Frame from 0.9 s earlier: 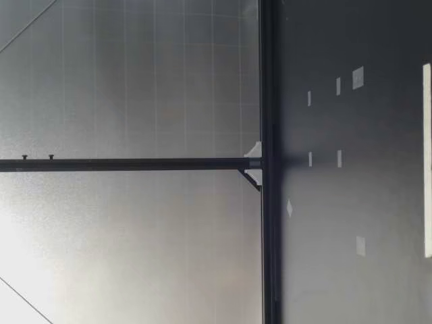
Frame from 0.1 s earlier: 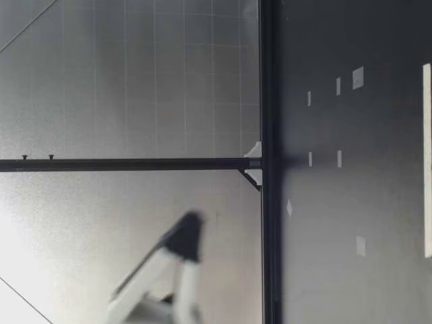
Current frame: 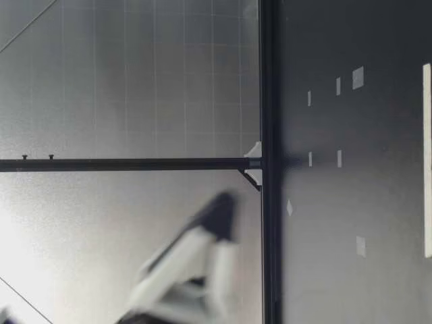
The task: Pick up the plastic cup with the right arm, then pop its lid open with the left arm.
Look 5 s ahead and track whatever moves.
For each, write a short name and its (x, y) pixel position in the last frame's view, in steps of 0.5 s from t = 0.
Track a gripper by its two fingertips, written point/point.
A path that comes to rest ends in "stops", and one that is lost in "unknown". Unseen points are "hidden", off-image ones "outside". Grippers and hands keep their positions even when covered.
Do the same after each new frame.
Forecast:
translucent plastic cup: hidden hidden hidden hidden hidden hidden hidden hidden (226, 81) (246, 88) (280, 98)
clear plastic lid: hidden hidden hidden hidden hidden hidden hidden hidden (202, 88) (221, 99) (252, 118)
left gripper: (229, 194)/(224, 192) (361, 144)/(354, 140) outside outside outside outside outside outside (99, 160)/(216, 152) (100, 160)/(216, 152) (102, 160)/(217, 151)
right gripper: outside outside outside outside outside outside outside outside (254, 79)/(228, 77) (277, 87)/(251, 87) (314, 101)/(288, 103)

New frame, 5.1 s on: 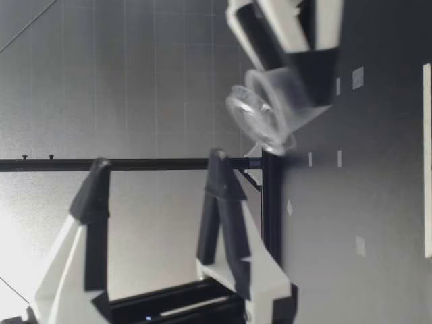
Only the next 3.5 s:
translucent plastic cup: (287, 101) (229, 86) (172, 72) (163, 71) (167, 71) stops
left gripper: (103, 160)/(217, 151) (148, 169)/(205, 157) (193, 178)/(192, 163) (204, 180)/(192, 165) stops
right gripper: (321, 104)/(296, 107) (258, 91)/(247, 100) (194, 78)/(197, 93) (184, 76)/(190, 93) (188, 77)/(193, 93) stops

